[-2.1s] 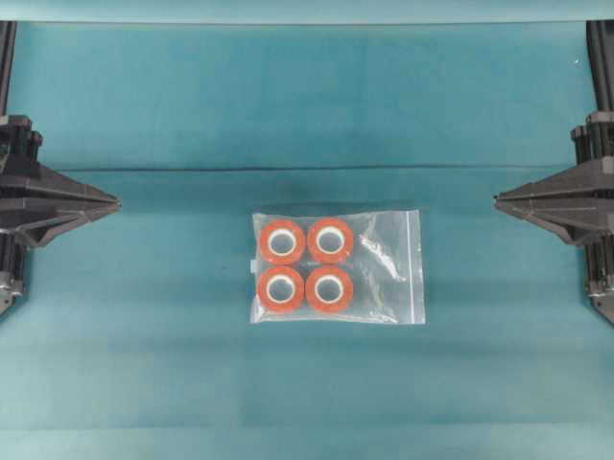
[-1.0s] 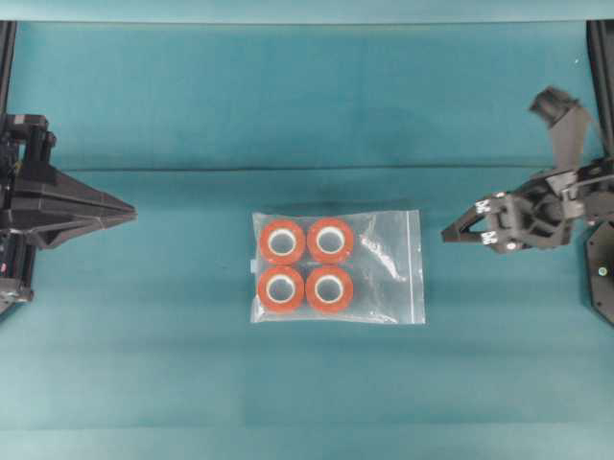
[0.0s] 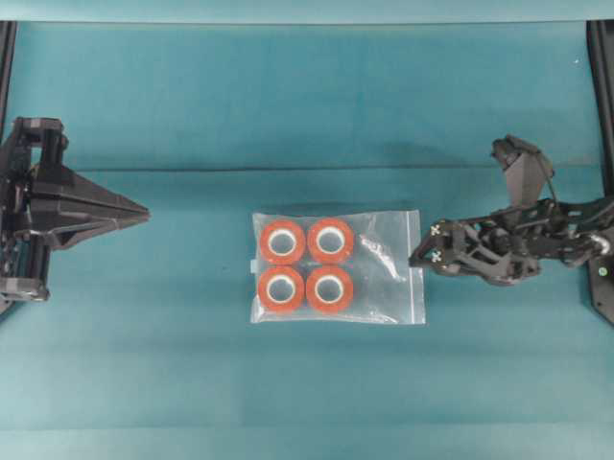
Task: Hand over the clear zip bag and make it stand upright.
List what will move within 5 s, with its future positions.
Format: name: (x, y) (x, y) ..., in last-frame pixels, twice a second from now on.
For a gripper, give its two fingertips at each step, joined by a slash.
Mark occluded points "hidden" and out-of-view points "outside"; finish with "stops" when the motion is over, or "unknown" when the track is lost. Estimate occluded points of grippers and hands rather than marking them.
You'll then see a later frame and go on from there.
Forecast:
clear zip bag with orange tape rolls: (337, 267) (337, 267) (337, 267) (337, 267) (335, 267) (334, 267) (328, 266) (315, 255) (321, 244) (330, 245) (343, 240)
robot's left gripper: (138, 206)/(138, 206) (139, 201)/(139, 201) (139, 200)/(139, 200) (140, 196)/(140, 196) (140, 196)/(140, 196) (140, 196)/(140, 196) (150, 200)/(150, 200) (154, 198)/(154, 198) (155, 197)/(155, 197) (156, 184)/(156, 184) (154, 164)/(154, 164)
robot's right gripper: (406, 259)/(447, 267) (393, 249)/(433, 259) (375, 254)/(416, 263) (369, 257)/(408, 264) (366, 256)/(401, 263) (394, 258)/(397, 259) (381, 253)/(384, 253) (349, 232)/(352, 231) (315, 217)/(318, 214) (321, 231)/(322, 227) (330, 226)/(331, 221)

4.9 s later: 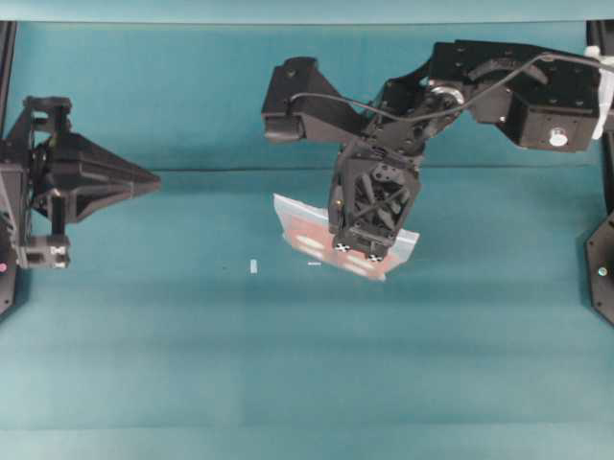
clear zip bag with orange tape rolls: (343, 240) (342, 240) (328, 246) (328, 242) (328, 237) (325, 236) (323, 237) (322, 238) (323, 227) (328, 232) (327, 236)
robot's left gripper: (157, 170)/(157, 170) (156, 165)/(156, 165) (155, 156)/(156, 160) (161, 133)/(165, 200) (158, 140)/(161, 212) stops
robot's right gripper: (332, 230)/(333, 225) (332, 227)/(332, 221) (326, 229)/(325, 224) (326, 222)/(325, 217) (325, 218)/(324, 212) (321, 216)/(320, 210) (323, 226)/(322, 221) (318, 222)/(318, 216) (315, 212)/(315, 206) (320, 223)/(320, 218) (320, 233)/(319, 227)

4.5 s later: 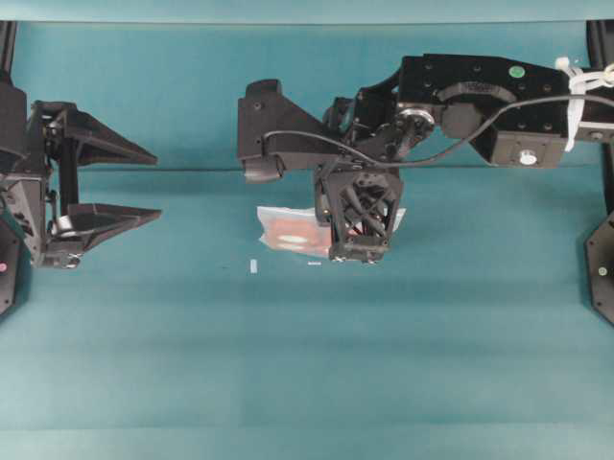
robot's left gripper: (159, 143)/(162, 213) (159, 143)/(162, 213) (159, 143)/(162, 213) (159, 143)/(162, 213) (160, 144)/(163, 213) (191, 188)/(188, 257) (239, 212)/(239, 278) (263, 204)/(271, 263) (285, 218)/(294, 274) (313, 206)/(324, 260) (317, 217)/(323, 247)
robot's right gripper: (320, 223)/(320, 218) (320, 233)/(319, 228) (320, 239)/(319, 233) (321, 246)/(319, 240) (320, 249)/(319, 243) (321, 230)/(320, 224) stops

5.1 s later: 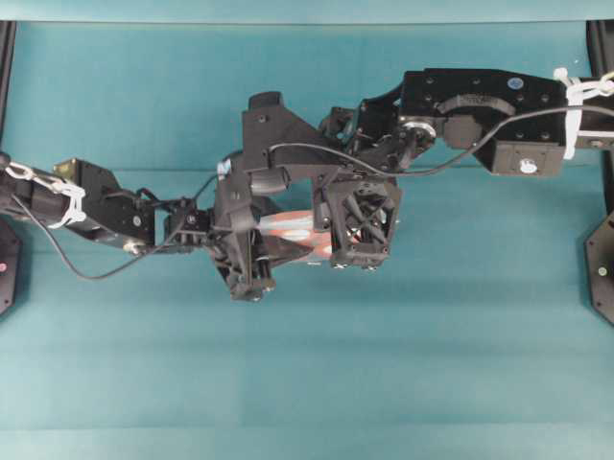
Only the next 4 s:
robot's left gripper: (318, 223)/(322, 244) (318, 230)/(320, 245) (316, 236)/(317, 252) stops
robot's right gripper: (317, 230)/(317, 224) (318, 230)/(317, 225) (315, 248)/(312, 216) (319, 252)/(314, 189) (346, 237)/(341, 171) (374, 237)/(370, 171) (400, 234)/(396, 166) (404, 233)/(402, 166) (403, 237)/(401, 170)

